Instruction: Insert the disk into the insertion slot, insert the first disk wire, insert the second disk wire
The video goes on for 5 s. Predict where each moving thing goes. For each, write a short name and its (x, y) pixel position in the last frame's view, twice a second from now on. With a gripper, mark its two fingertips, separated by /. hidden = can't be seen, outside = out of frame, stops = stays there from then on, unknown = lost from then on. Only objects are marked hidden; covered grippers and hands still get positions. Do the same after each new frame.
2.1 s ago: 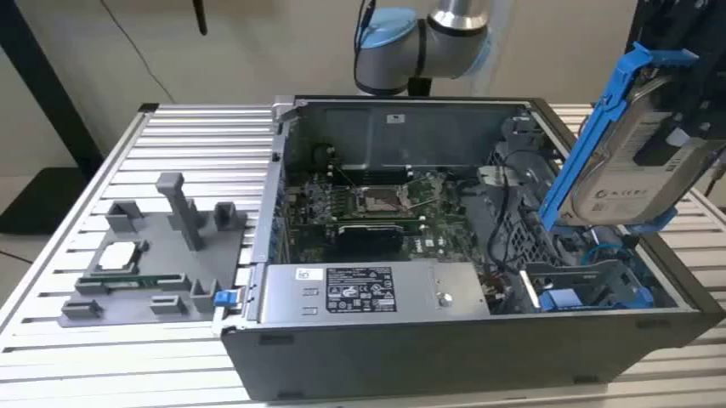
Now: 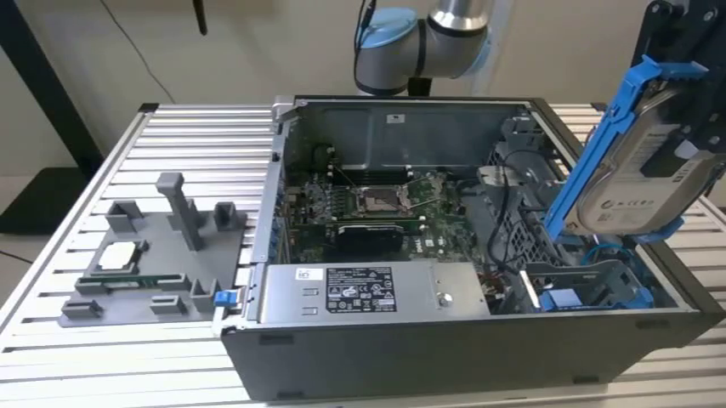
hard disk in blue caddy: (648, 155) (648, 156) (648, 157) (648, 157) (648, 158) (648, 158) (647, 164) (645, 172) (642, 182) (638, 191) (634, 199)
gripper: (654, 165)/(654, 165) (654, 166)/(654, 166) (653, 167)/(653, 167) (653, 167)/(653, 167) (653, 167)/(653, 167) (653, 167)/(653, 167) (653, 170)/(653, 170) (652, 180)/(652, 180) (648, 188)/(648, 188) (644, 196)/(644, 196) (640, 203)/(640, 203)

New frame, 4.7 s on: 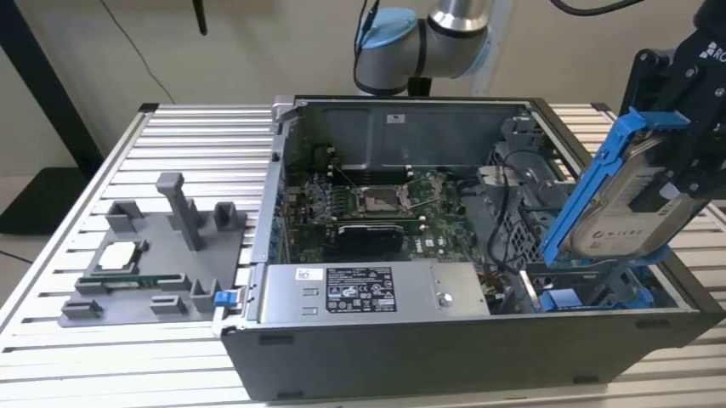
hard disk in blue caddy: (636, 194) (632, 202) (628, 209) (625, 215) (621, 220) (618, 224) (615, 228) (613, 231) (610, 236) (607, 240) (606, 242)
gripper: (642, 199)/(642, 199) (638, 206)/(638, 206) (633, 212)/(633, 212) (629, 218)/(629, 218) (625, 223)/(625, 223) (620, 226)/(620, 226) (618, 230)/(618, 230) (616, 233)/(616, 233) (612, 237)/(612, 237) (607, 242)/(607, 242) (604, 245)/(604, 245)

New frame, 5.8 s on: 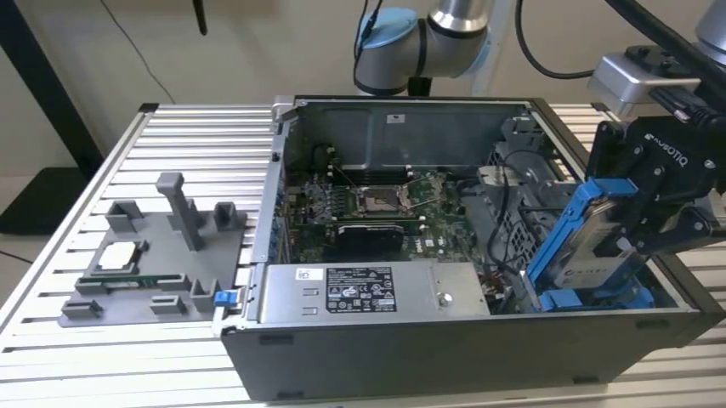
hard disk in blue caddy: (604, 246) (593, 264) (582, 282) (574, 297) stops
gripper: (604, 245)/(604, 245) (602, 238)/(611, 251) (588, 203)/(641, 276) (588, 203)/(641, 276) (590, 201)/(644, 273) (595, 193)/(651, 266) (602, 183)/(661, 256) (609, 172)/(672, 245) (610, 170)/(673, 243) (609, 168)/(672, 241) (599, 164)/(658, 234)

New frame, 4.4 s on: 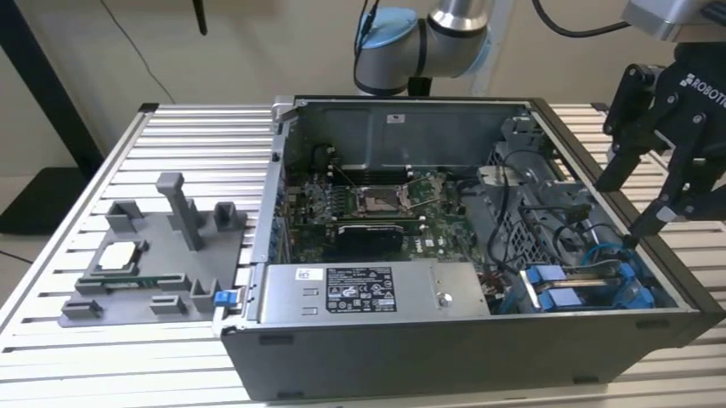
gripper: (610, 169)/(673, 242) (602, 164)/(662, 234) (590, 167)/(646, 236) (581, 170)/(635, 239) (578, 175)/(630, 244) (574, 180)/(624, 248) (571, 185)/(619, 252) (570, 186)/(618, 253) (571, 186)/(618, 253) (571, 186)/(618, 253) (587, 226)/(587, 226)

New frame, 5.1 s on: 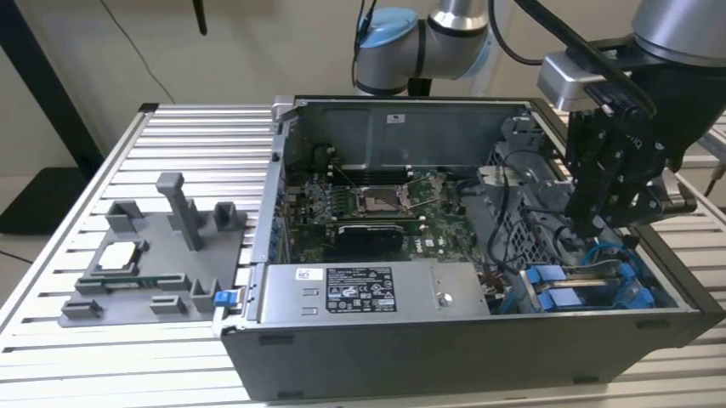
gripper: (587, 226)/(587, 226) (587, 226)/(587, 226) (587, 226)/(587, 226) (587, 226)/(587, 226) (587, 227)/(587, 227) (591, 232)/(591, 232) (596, 238)/(596, 238) (600, 244)/(600, 244) stops

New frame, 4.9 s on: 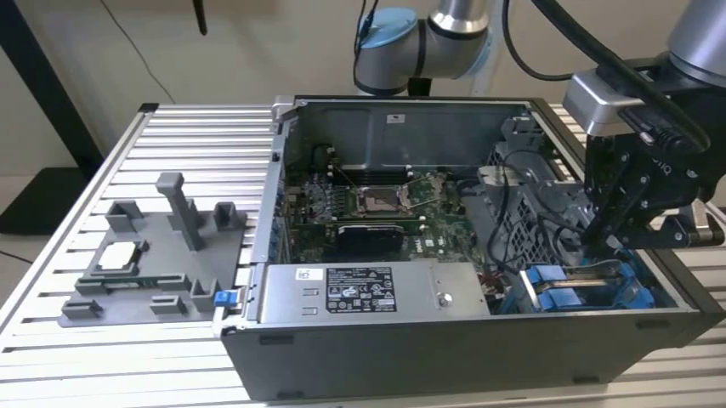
gripper: (602, 249)/(602, 249) (602, 250)/(602, 250) (601, 255)/(601, 255) (608, 260)/(608, 260) (617, 262)/(617, 262) (622, 263)/(622, 263) (622, 263)/(622, 263) (622, 264)/(622, 264) (624, 265)/(624, 265) (624, 266)/(624, 266) (616, 262)/(616, 262)

